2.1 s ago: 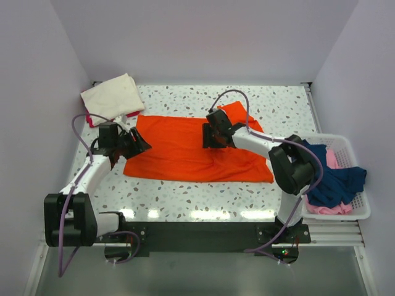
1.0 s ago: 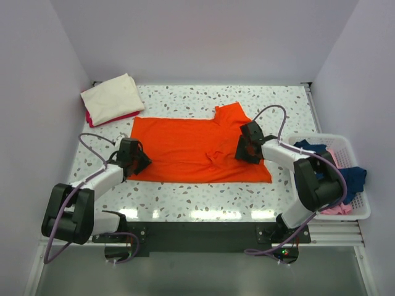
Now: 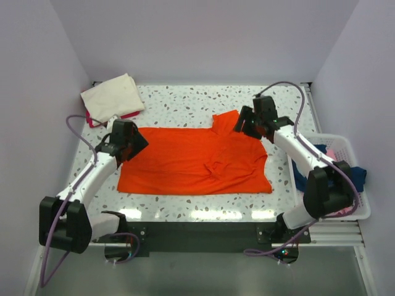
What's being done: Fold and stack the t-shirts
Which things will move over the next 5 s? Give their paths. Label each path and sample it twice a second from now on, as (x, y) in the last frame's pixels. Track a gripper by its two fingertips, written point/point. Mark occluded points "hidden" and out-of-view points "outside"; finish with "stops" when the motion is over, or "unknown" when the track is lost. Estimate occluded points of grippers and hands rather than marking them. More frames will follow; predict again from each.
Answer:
robot's left gripper: (136, 152)/(146, 143) (129, 128)/(135, 124) (131, 128)/(136, 125) (134, 127)/(134, 127) (134, 127)/(134, 127) (134, 126)/(134, 126) (133, 125)/(133, 125) (133, 123)/(133, 123) (131, 125)/(131, 125) (130, 134)/(130, 134) (127, 142)/(127, 142)
robot's right gripper: (235, 130)/(247, 134) (234, 113)/(244, 117) (231, 111)/(241, 114) (231, 112)/(241, 115) (230, 112)/(237, 113) (233, 113)/(233, 113) (238, 107)/(239, 107) (243, 106)/(243, 106) (247, 121)/(247, 122) (250, 135)/(251, 135) (252, 147)/(252, 147)

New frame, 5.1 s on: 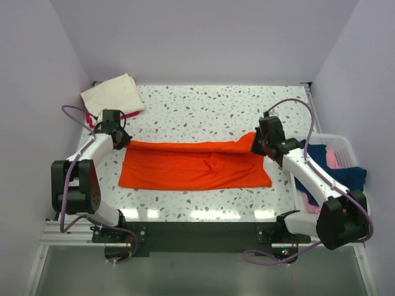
robot's left gripper: (127, 143)/(127, 143) (127, 152)/(127, 152) (127, 158)/(127, 158) (123, 157)/(128, 152) (137, 157)/(142, 153) (136, 158)/(141, 155) (136, 158)/(141, 155) (137, 158)/(142, 155) stops
robot's right gripper: (252, 148)/(253, 148) (252, 153)/(252, 153) (250, 160)/(250, 160) (244, 160)/(253, 163) (233, 149)/(243, 151) (225, 152)/(231, 153) (225, 157)/(226, 157) (218, 167)/(222, 167) (235, 154)/(241, 155) (242, 167)/(247, 167) (243, 174)/(248, 174)

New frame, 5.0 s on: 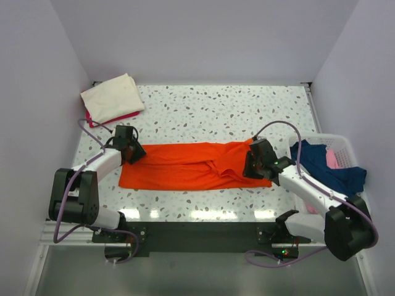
orange t-shirt: (195, 166) (195, 166) (195, 166) (195, 166) (195, 166) (195, 163) (194, 159) (188, 151) (192, 148) (204, 150) (206, 150)
robot's left gripper: (139, 157)/(144, 154) (140, 157)/(145, 153) (139, 157)/(145, 152) (135, 150)/(140, 147) (129, 150)/(132, 148) (128, 143)/(128, 143) (129, 137)/(136, 133) (148, 153)/(151, 152) (155, 167)/(157, 166) (190, 177)/(192, 176) (181, 172)/(186, 172)
robot's right gripper: (243, 173)/(248, 174) (226, 167)/(230, 167) (224, 177)/(228, 177) (226, 167)/(232, 167) (228, 168)/(235, 168) (229, 170)/(235, 171) (233, 160)/(239, 161) (222, 133)/(230, 134) (219, 124)/(227, 123) (217, 115)/(228, 113) (222, 110)/(232, 110)

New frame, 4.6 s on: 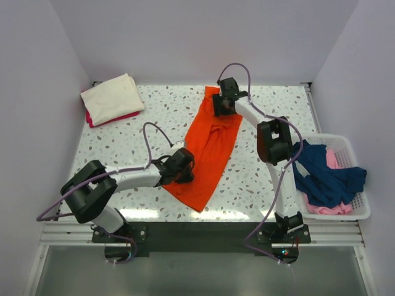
orange t-shirt: (206, 150) (206, 150) (207, 150) (216, 148) (217, 149) (217, 149) (217, 149) (217, 149) (217, 149) (216, 149) (215, 152)
robot's left gripper: (189, 178)/(193, 177) (180, 173)/(184, 173) (178, 179)/(180, 179) (200, 183)/(203, 183) (190, 181)/(196, 182) (185, 194)/(192, 195) (183, 195)/(189, 197) (183, 195)/(189, 197) (187, 198)/(191, 199) (187, 197)/(187, 197) (184, 201)/(184, 201)
robot's right gripper: (218, 115)/(229, 113) (223, 111)/(232, 111) (229, 115)/(234, 116) (225, 108)/(233, 109) (233, 108)/(246, 110) (232, 189)/(240, 188) (227, 200)/(235, 198) (228, 205)/(234, 203) (231, 208)/(234, 207) (234, 208)/(235, 207) (239, 210)/(239, 210)

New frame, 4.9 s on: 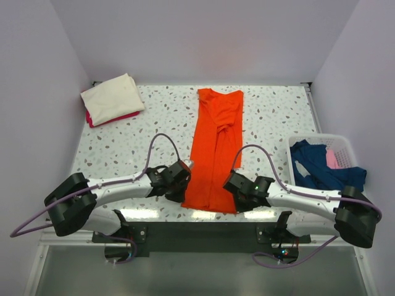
robot's left gripper: (184, 200)/(184, 200) (183, 200)/(187, 201) (201, 198)/(203, 198) (205, 207)/(207, 208) (203, 205)/(206, 207) (182, 198)/(189, 199) (179, 203)/(186, 204) (181, 204)/(186, 205) (186, 209)/(186, 209) (191, 204)/(191, 204) (199, 174)/(199, 174)
robot's right gripper: (238, 210)/(239, 210) (234, 209)/(241, 208) (230, 205)/(235, 205) (231, 207)/(236, 207) (233, 208)/(241, 208) (230, 208)/(237, 210) (227, 211)/(234, 213) (228, 211)/(234, 213) (233, 213)/(233, 213) (239, 204)/(239, 204) (232, 176)/(232, 176)

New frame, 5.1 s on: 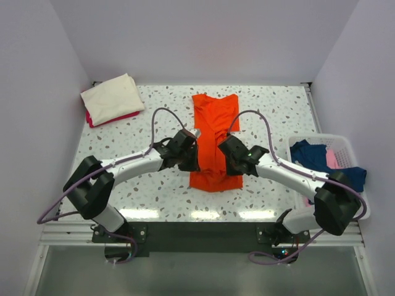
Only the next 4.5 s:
orange t-shirt: (216, 143) (216, 137) (217, 134) stops
robot's left gripper: (199, 170)/(199, 170) (198, 152)/(198, 152) (196, 141)/(196, 141) (197, 139)/(197, 139) (193, 135)/(199, 134) (200, 146)/(200, 146) (200, 138)/(200, 138) (200, 131)/(201, 131) (198, 122)/(201, 122) (223, 134)/(224, 134)
robot's right gripper: (231, 171)/(231, 171) (233, 149)/(233, 149) (233, 141)/(233, 141) (237, 140)/(237, 140) (236, 133)/(243, 135) (233, 144)/(235, 144) (232, 137)/(234, 137) (238, 135)/(239, 136) (239, 128)/(241, 129) (237, 136)/(239, 137)

